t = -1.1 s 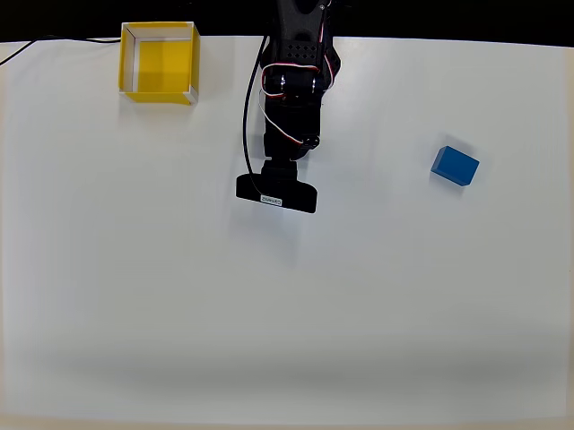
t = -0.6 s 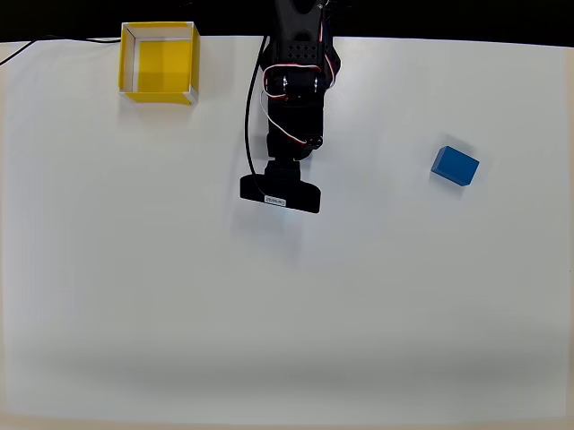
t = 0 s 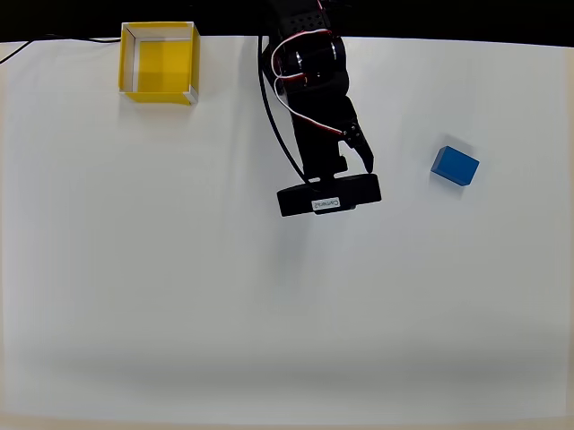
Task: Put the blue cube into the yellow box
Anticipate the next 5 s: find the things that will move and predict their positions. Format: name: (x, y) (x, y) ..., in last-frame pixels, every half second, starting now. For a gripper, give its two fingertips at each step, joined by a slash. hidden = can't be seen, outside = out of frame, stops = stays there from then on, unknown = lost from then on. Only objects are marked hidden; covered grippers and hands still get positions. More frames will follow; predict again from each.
blue cube: (455, 166) (455, 166) (455, 166) (454, 166) (453, 166) (422, 200) (315, 240) (210, 184) (179, 86) (163, 65) (164, 69)
gripper: (329, 184)/(362, 177) (422, 208)/(462, 188) (450, 185)/(483, 147) (447, 181)/(477, 145) (443, 179)/(457, 162) (422, 201)/(438, 186) (281, 268)/(307, 270) (183, 170)/(203, 186) (175, 75)/(185, 98) (161, 56)/(166, 80) (160, 63)/(165, 85)

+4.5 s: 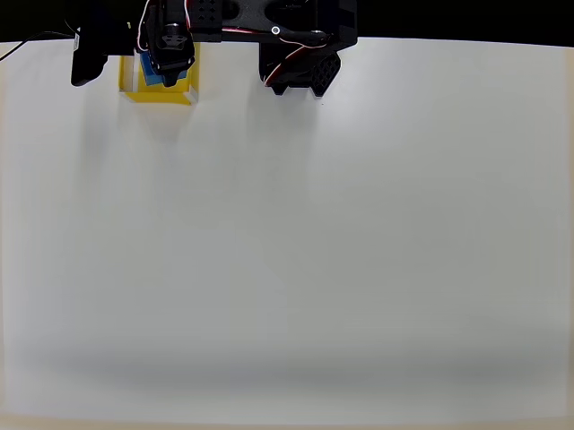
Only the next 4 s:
gripper: (161, 56)/(166, 80) (160, 63)/(165, 85) (168, 56)/(172, 83) (184, 50)/(186, 86) (185, 65)/(188, 73) (255, 173)/(255, 173) (287, 162)/(287, 162) (284, 158)/(284, 158) (284, 158)/(284, 158)

